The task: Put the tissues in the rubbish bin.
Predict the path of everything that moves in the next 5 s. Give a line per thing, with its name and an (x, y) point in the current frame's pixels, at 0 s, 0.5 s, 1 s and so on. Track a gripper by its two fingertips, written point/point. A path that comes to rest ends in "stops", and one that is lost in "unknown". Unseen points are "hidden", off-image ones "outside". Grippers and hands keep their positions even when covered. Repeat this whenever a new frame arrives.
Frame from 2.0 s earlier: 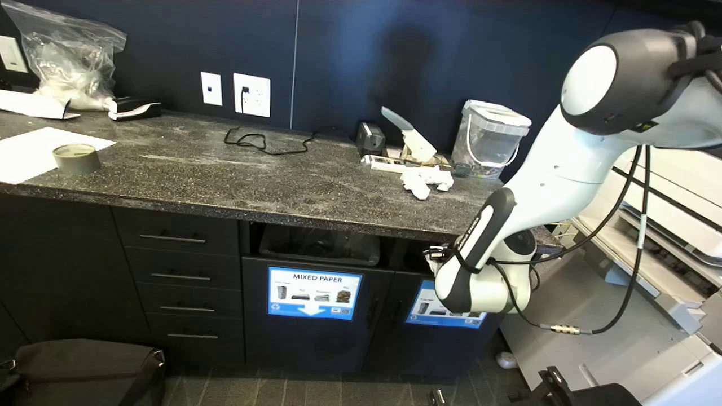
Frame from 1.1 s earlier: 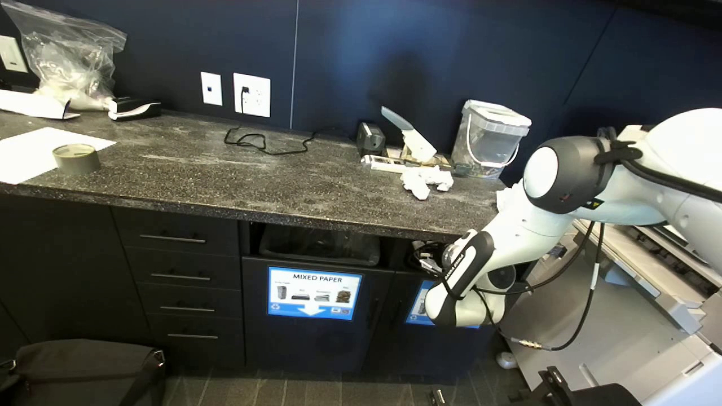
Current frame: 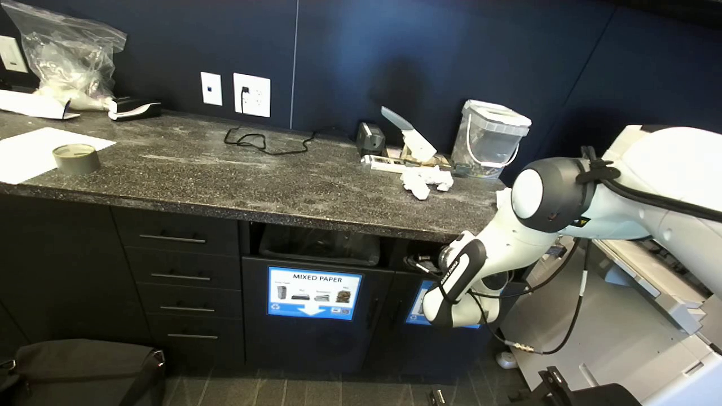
crumpled white tissue: (416, 183) (416, 183) (416, 183) (416, 183) (416, 183) (416, 183) (416, 183) (416, 184) (417, 184) (420, 186) (427, 192)
gripper: (433, 250)/(414, 252) (442, 250)/(418, 254) (453, 257)/(430, 267) (465, 248)/(443, 261) (469, 203)/(446, 213) (454, 175)/(430, 180) (436, 173)/(415, 178) (429, 176)/(409, 181) (425, 183)/(410, 187) (422, 185)/(417, 187) (427, 190)/(424, 191)

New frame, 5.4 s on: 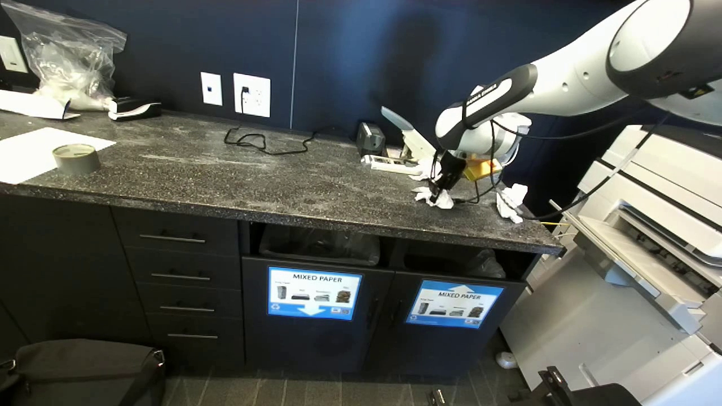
crumpled white tissue: (433, 197) (446, 214) (458, 236) (458, 270) (452, 267) (445, 261) (441, 259) (437, 258) (434, 257) hidden hidden
gripper: (436, 199)/(434, 201) (448, 216)/(445, 217) (461, 242)/(457, 243) (460, 276)/(455, 276) (451, 271)/(447, 271) (444, 264)/(440, 264) (439, 263)/(435, 263) (434, 257)/(431, 257) (434, 253)/(428, 253) (435, 258)/(416, 257) (444, 258)/(419, 260)

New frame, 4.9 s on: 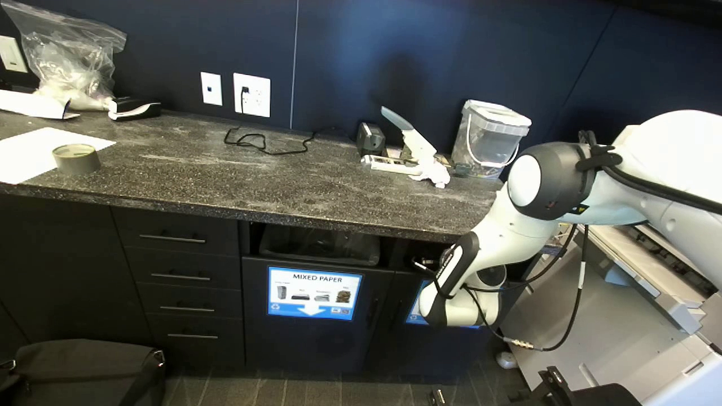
gripper: (442, 258)/(418, 259) (449, 258)/(425, 263) (465, 261)/(440, 272) (488, 232)/(466, 248) (495, 177)/(472, 190) (481, 164)/(457, 171) (473, 159)/(449, 165) (462, 164)/(440, 168) (458, 170)/(437, 174) (455, 173)/(436, 177) (446, 180)/(432, 183)

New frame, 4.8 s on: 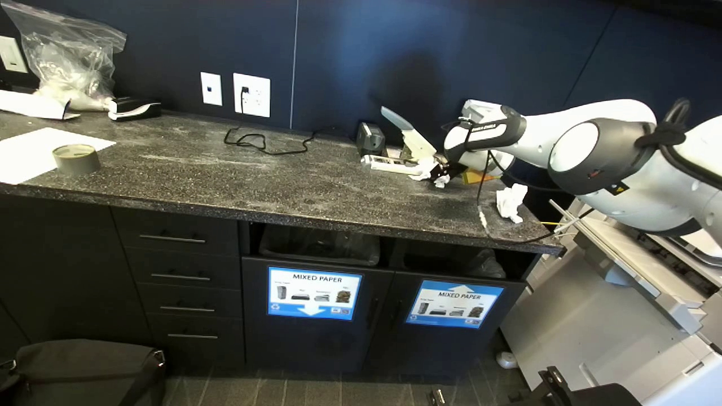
crumpled white tissue: (431, 173) (430, 173) (428, 174) (425, 178) (426, 185) (433, 195) (441, 208) (450, 235) (456, 273) (455, 294) (450, 279)
gripper: (450, 177)/(433, 181) (441, 180)/(434, 182) (440, 184)/(438, 184) (439, 188)/(437, 189) (439, 194)/(437, 195) (449, 206)/(447, 207) (457, 219)/(454, 220) (468, 247)/(465, 248) (482, 299)/(478, 300) (473, 316)/(469, 316) (462, 297)/(458, 297)

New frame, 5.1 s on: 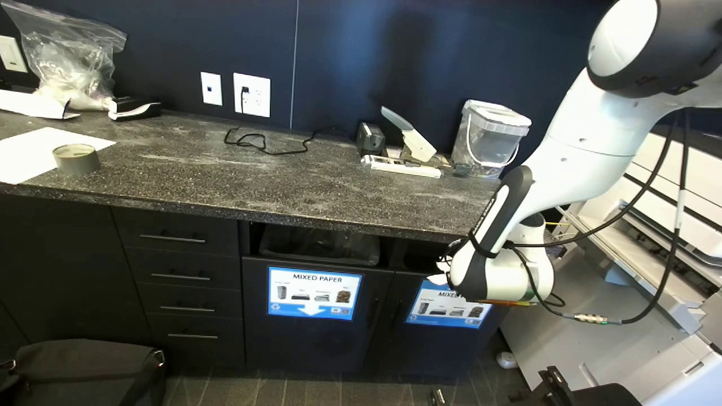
crumpled white tissue: (449, 275) (443, 263) (437, 256) (434, 255) hidden hidden hidden hidden hidden hidden hidden
gripper: (460, 293)/(456, 293) (454, 280)/(450, 279) (446, 271)/(443, 271) (441, 267)/(437, 267) (444, 267)/(434, 266) (451, 266)/(427, 265) (461, 265)/(434, 268) (489, 275)/(460, 280) (521, 242)/(489, 248) (530, 210)/(497, 212) (541, 205)/(509, 202)

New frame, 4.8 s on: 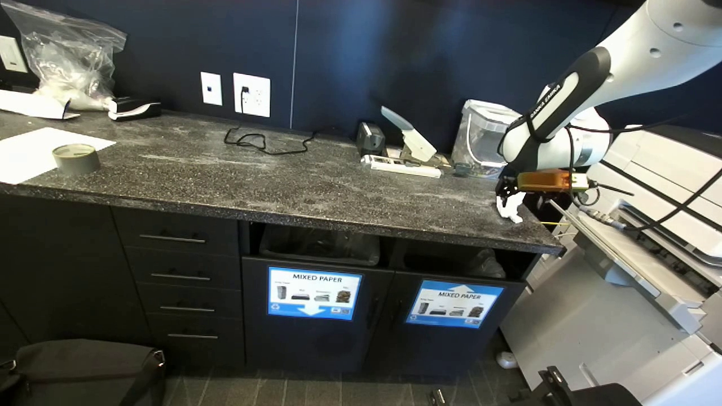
crumpled white tissue: (511, 202) (511, 202) (511, 203) (511, 206) (512, 206) (505, 205) (487, 206) (478, 219) (469, 248) (459, 269) (453, 271)
gripper: (538, 206)/(505, 205) (533, 205)/(503, 199) (526, 203)/(497, 196) (525, 209)/(497, 203) (515, 211)/(503, 209) (503, 210)/(500, 209) (485, 211)/(482, 211) (475, 226)/(472, 226) (468, 261)/(464, 261) (454, 281)/(450, 281) (451, 282)/(448, 282)

